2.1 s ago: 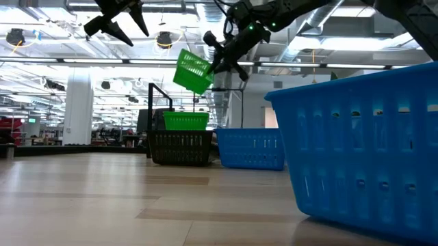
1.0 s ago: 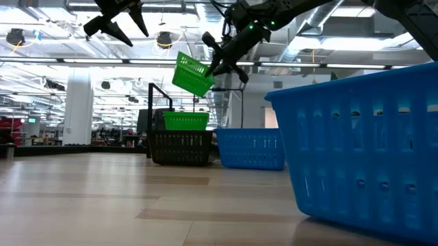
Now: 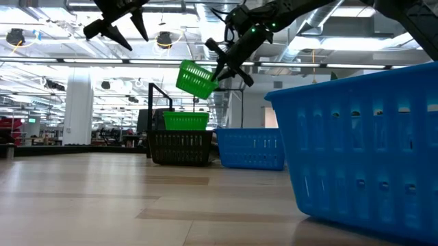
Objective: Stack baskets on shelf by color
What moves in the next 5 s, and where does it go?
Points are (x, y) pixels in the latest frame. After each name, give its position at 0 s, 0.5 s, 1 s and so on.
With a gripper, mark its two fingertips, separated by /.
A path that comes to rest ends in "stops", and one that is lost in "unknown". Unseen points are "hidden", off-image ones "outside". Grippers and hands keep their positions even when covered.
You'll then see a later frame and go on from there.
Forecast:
green plastic basket: (196, 80) (186, 81) (185, 89) (190, 101) (188, 108) (187, 113) (187, 118) stops
robot's left gripper: (132, 50)/(146, 42) (132, 50)/(147, 41) (132, 49)/(146, 41) (132, 49)/(146, 41) (132, 49)/(147, 41) (132, 49)/(147, 41) (131, 50)/(146, 42) (131, 50)/(146, 42) (134, 50)/(148, 41) (144, 57)/(157, 48) (147, 63)/(160, 55)
robot's right gripper: (210, 81)/(211, 82) (201, 91)/(203, 93) (205, 94)/(206, 95) (205, 102)/(208, 104) (201, 97)/(211, 104) (194, 73)/(204, 83) (187, 96)/(197, 104) (217, 65)/(226, 72) (267, 56)/(278, 62) (337, 56)/(350, 60) (361, 69)/(366, 79)

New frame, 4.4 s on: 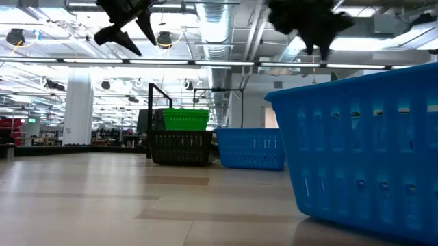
blue plastic basket: hidden hidden hidden hidden hidden hidden hidden hidden hidden (264, 51) (247, 90)
robot's left gripper: (141, 55)/(155, 46) (147, 63)/(160, 55) (148, 62)/(162, 53) (153, 57)/(167, 46) (155, 50)/(170, 38) (156, 45)/(170, 32) (153, 47)/(168, 34) (152, 48)/(167, 36) stops
robot's right gripper: (315, 56)/(328, 61) (368, 64)/(376, 75) (371, 85)/(371, 91) (377, 89)/(374, 95) (377, 94)/(370, 104) (394, 113)/(382, 125) (375, 151)/(368, 154) (378, 155)/(378, 155) (369, 95)/(369, 95) (277, 61)/(277, 61) (253, 101)/(253, 101)

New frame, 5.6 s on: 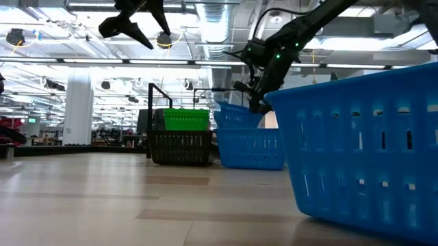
blue plastic basket: (238, 118) (237, 122) (235, 126) stops
blue plastic basket: (251, 148) (251, 148) (251, 148) (251, 148) (251, 148) (251, 148) (251, 148) (248, 148) (244, 132) (251, 53) (247, 81)
robot's left gripper: (153, 48)/(168, 36) (154, 48)/(169, 36) (153, 49)/(168, 38) (152, 50)/(167, 40) (151, 51)/(166, 40) (150, 52)/(165, 41) (150, 51)/(165, 40) (145, 53)/(158, 42) (145, 55)/(157, 46) stops
robot's right gripper: (248, 125)/(249, 125) (243, 105)/(254, 111) (250, 79)/(261, 86) (248, 123)/(259, 126) (240, 112)/(250, 116) (241, 87)/(251, 92) (275, 73)/(291, 82) (273, 131)/(297, 139) (273, 144)/(275, 145) (263, 55)/(264, 55) (262, 92)/(263, 93)

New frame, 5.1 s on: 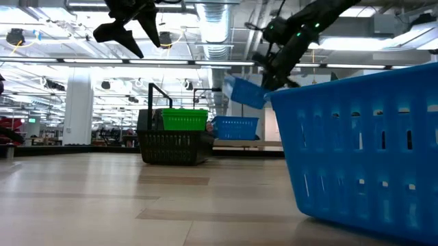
blue plastic basket: (246, 92) (237, 99) (235, 103) (234, 109) (233, 117) (233, 120) (233, 124) stops
robot's left gripper: (143, 57)/(157, 48) (142, 57)/(157, 48) (142, 57)/(157, 48) (142, 57)/(157, 48) (142, 57)/(157, 48) (142, 57)/(157, 48) (132, 61)/(146, 51) stops
robot's right gripper: (256, 97)/(257, 98) (247, 104)/(248, 105) (246, 104)/(249, 106) (243, 103)/(250, 107) (240, 101)/(248, 106) (241, 83)/(249, 89) (264, 79)/(274, 87) (368, 20)/(376, 48) (409, 67)/(410, 98) outside (369, 125)/(370, 125)

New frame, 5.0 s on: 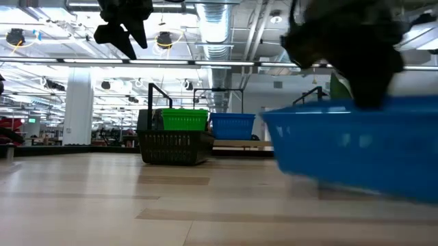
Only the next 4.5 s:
blue plastic basket: (357, 146) (261, 67) (233, 77) (231, 89) (231, 95) (230, 97) (231, 99) (231, 102) (233, 122) (233, 122)
robot's right gripper: (369, 125)/(370, 125) (258, 64)/(258, 65) (241, 76)/(242, 77) (241, 87)/(241, 88) (242, 94)/(243, 95) (240, 97)/(241, 97) (241, 98)/(244, 99) (240, 97)/(245, 99) (240, 93)/(250, 98) (296, 58)/(304, 62)

